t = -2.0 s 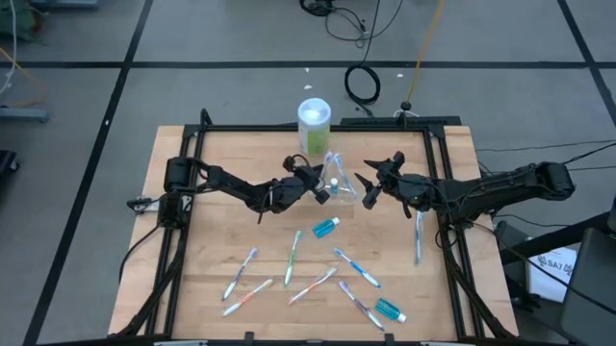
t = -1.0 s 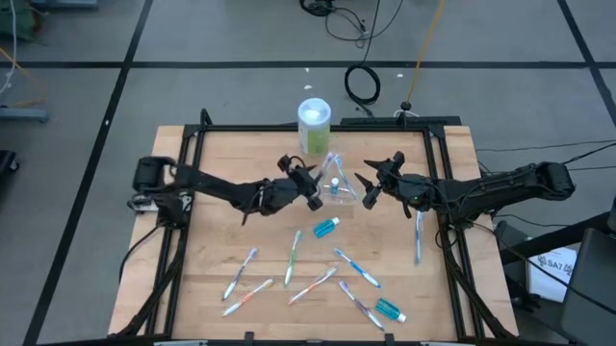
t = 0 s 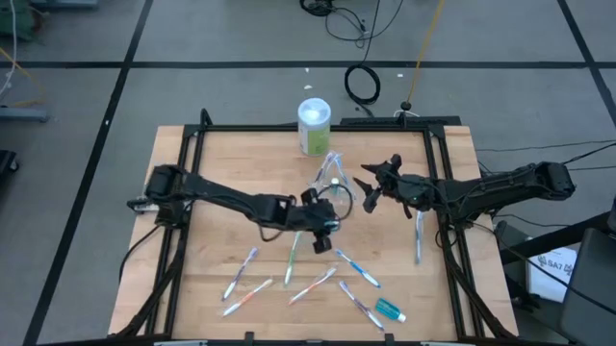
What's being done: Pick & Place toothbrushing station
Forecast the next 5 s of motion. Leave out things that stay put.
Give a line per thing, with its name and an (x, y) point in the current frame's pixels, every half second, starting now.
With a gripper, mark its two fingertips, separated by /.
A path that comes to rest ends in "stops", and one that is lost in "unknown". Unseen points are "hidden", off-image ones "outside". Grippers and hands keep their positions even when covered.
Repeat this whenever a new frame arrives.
small teal mouthwash bottle: (325, 227) (325, 227) (325, 227) (326, 227) (328, 228) (329, 228) (330, 229) (336, 231) (344, 234) stops
robot's left gripper: (334, 216)/(337, 225) (330, 216)/(333, 225) (327, 221)/(329, 230) (327, 217)/(331, 230) (326, 219)/(330, 231) (326, 220)/(328, 229) (329, 224)/(331, 232) (339, 228)/(341, 236) (347, 231)/(347, 240) stops
robot's right gripper: (354, 178)/(361, 167) (353, 180)/(361, 168) (353, 180)/(361, 168) (353, 180)/(361, 168) (353, 179)/(360, 168) (351, 219)/(350, 205) (361, 234)/(359, 222) (360, 240)/(357, 228) (357, 242)/(353, 228) stops

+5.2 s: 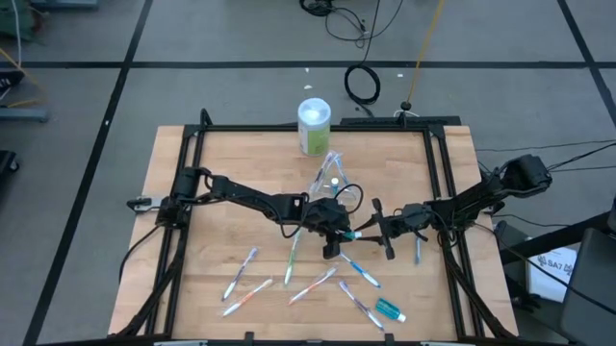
small teal mouthwash bottle: (347, 235) (347, 235) (347, 236) (341, 225) (333, 210) (338, 195) (340, 189) (339, 188) (338, 185) hidden (340, 180)
robot's left gripper: (351, 231)/(351, 239) (351, 231)/(351, 239) (347, 226)/(348, 240) (297, 187)/(300, 203) (274, 188)/(276, 205) (275, 202)/(275, 218) stops
robot's right gripper: (356, 239)/(354, 233) (356, 239)/(355, 233) (356, 240)/(355, 233) (353, 230)/(352, 223) (339, 218)/(338, 211) (349, 194)/(347, 188) (348, 191)/(345, 185) (346, 191)/(342, 185) (338, 186)/(334, 179) (332, 195)/(329, 185) (331, 235)/(330, 225)

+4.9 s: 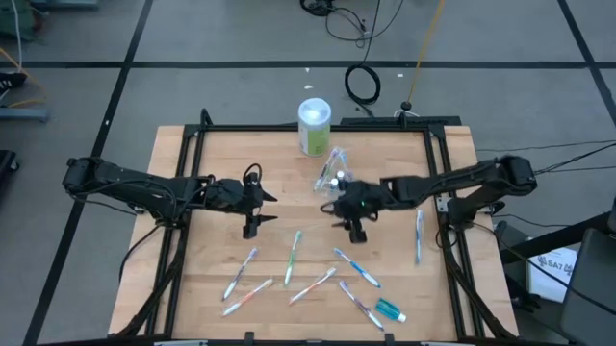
light blue and white toothbrush: (419, 236) (419, 236) (419, 236) (419, 236) (419, 235) (411, 233) (379, 227) (361, 187) (356, 175) (352, 172) (351, 172)
robot's right gripper: (332, 226)/(330, 216) (349, 251)/(350, 241) (403, 230)/(411, 225) (415, 231)/(425, 229) (411, 230)/(420, 228) (408, 226)/(410, 225) (381, 228)/(381, 228) (352, 183)/(352, 182) (354, 163)/(354, 162) (351, 170)/(352, 169) (350, 175)/(353, 173)

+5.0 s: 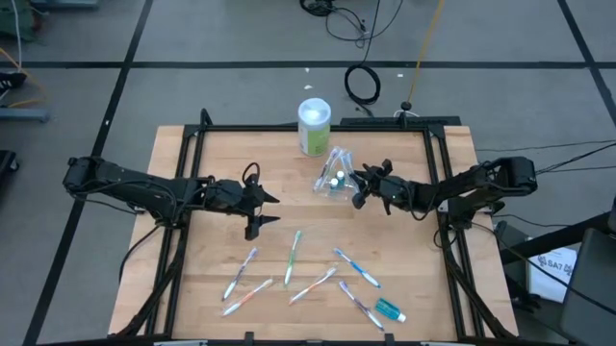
purple and white toothbrush: (240, 274) (240, 274) (240, 274) (240, 274) (240, 274) (239, 273) (235, 266) (251, 245) (295, 199) (307, 180) (316, 166)
robot's left gripper: (280, 202)/(280, 218) (280, 202)/(280, 218) (277, 216)/(278, 231) (260, 243)/(265, 255) (245, 250)/(253, 261) (243, 254)/(249, 267) (245, 254)/(246, 258) (263, 244)/(264, 245) (305, 187)/(306, 189) (317, 155)/(317, 155) (322, 157)/(322, 157)
robot's right gripper: (350, 175)/(353, 173) (350, 172)/(356, 164) (348, 187)/(350, 176) stops

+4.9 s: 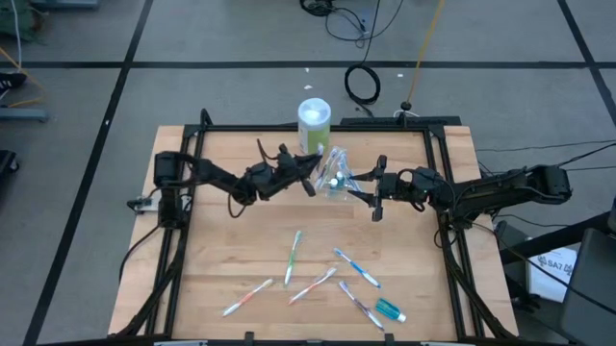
robot's left gripper: (322, 156)/(322, 156) (321, 163)/(322, 164) (320, 163)/(321, 165) (318, 164)/(321, 168) (315, 161)/(321, 170) (300, 174)/(305, 184) (296, 181)/(301, 191) (298, 189)/(302, 199) (291, 210)/(294, 220) stops
robot's right gripper: (348, 190)/(349, 178) (348, 190)/(349, 178) (348, 190)/(349, 178) (348, 190)/(349, 179) (348, 191)/(349, 179) (345, 206)/(345, 195) (333, 247)/(332, 236) (334, 262)/(334, 251) (329, 275)/(326, 264) (330, 276)/(326, 266) (326, 268)/(325, 265)

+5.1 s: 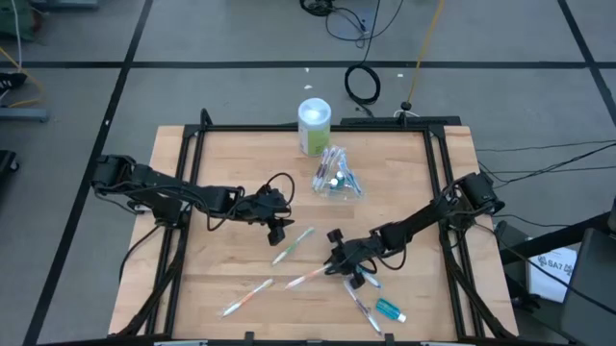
red and white toothbrush: (311, 276) (322, 240) (336, 203) (333, 218) (330, 217) (327, 211) (326, 204) (324, 196) (322, 189) stops
robot's left gripper: (291, 211)/(294, 221) (291, 211)/(294, 221) (293, 199)/(297, 209) (308, 195)/(310, 204) (313, 208)/(314, 218) (312, 209)/(313, 219) (311, 209)/(311, 214) (311, 209)/(311, 211) (316, 197)/(316, 198) stops
robot's right gripper: (326, 268)/(325, 265) (340, 234)/(339, 231) (357, 197)/(356, 194) (354, 213)/(353, 211) (334, 210)/(333, 209) (332, 207)/(331, 206) (330, 206)/(330, 204) (331, 204)/(330, 196) (326, 203)/(330, 195) (318, 194)/(321, 187) (317, 193)/(320, 186)

